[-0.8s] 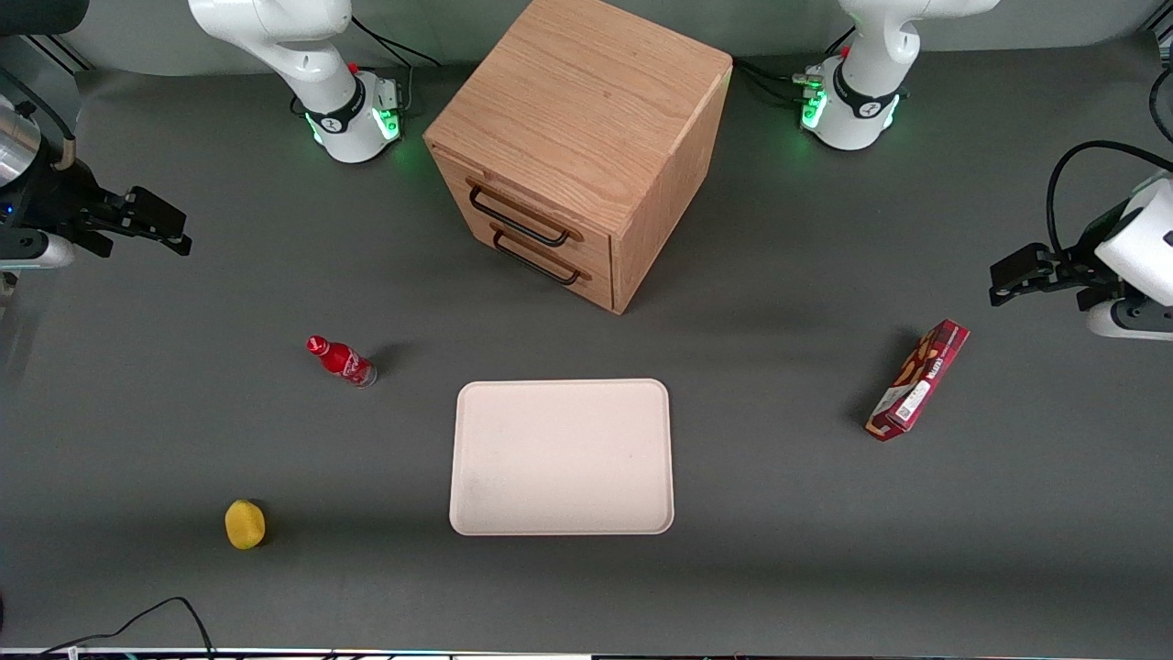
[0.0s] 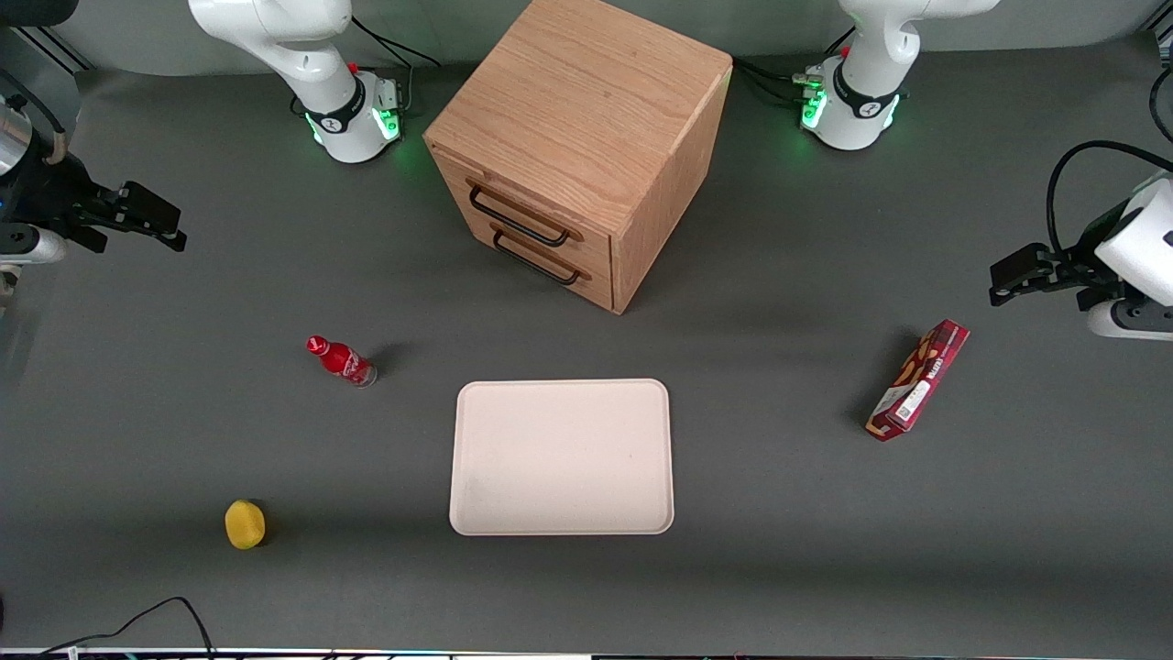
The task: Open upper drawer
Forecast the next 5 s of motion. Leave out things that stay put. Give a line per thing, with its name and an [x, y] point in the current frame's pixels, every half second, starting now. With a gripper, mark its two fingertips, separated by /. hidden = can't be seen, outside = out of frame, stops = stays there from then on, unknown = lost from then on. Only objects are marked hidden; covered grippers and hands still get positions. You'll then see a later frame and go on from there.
upper wooden drawer with black handle: [570, 150] [570, 150] [570, 150] [570, 150] [570, 150] [570, 150] [570, 150] [570, 150] [569, 152] [561, 163] [550, 180]
gripper: [108, 246]/[181, 245] [181, 215]/[251, 202] [343, 181]/[405, 142] [415, 226]/[459, 173] [467, 272]/[503, 221] [480, 278]/[510, 227] [484, 276]/[513, 228] [486, 269]/[516, 221] [489, 270]/[518, 223] [481, 284]/[512, 238] [470, 307]/[502, 261]

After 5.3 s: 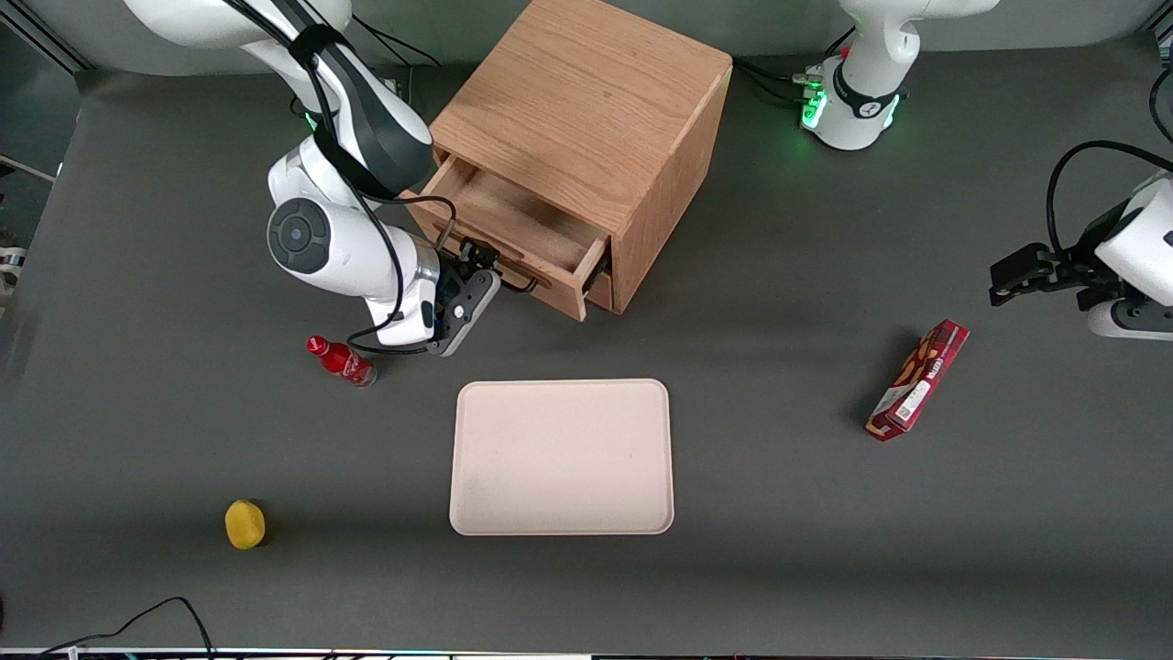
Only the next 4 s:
upper wooden drawer with black handle: [543, 191] [530, 210] [515, 231] [500, 253] [489, 268] stops
gripper: [463, 320]/[496, 274] [448, 342]/[480, 295] [433, 368]/[466, 321] [409, 398]/[443, 350] [398, 410]/[430, 361] [384, 405]/[417, 354] [346, 366]/[389, 315] [234, 266]/[303, 239] [150, 282]/[214, 278]

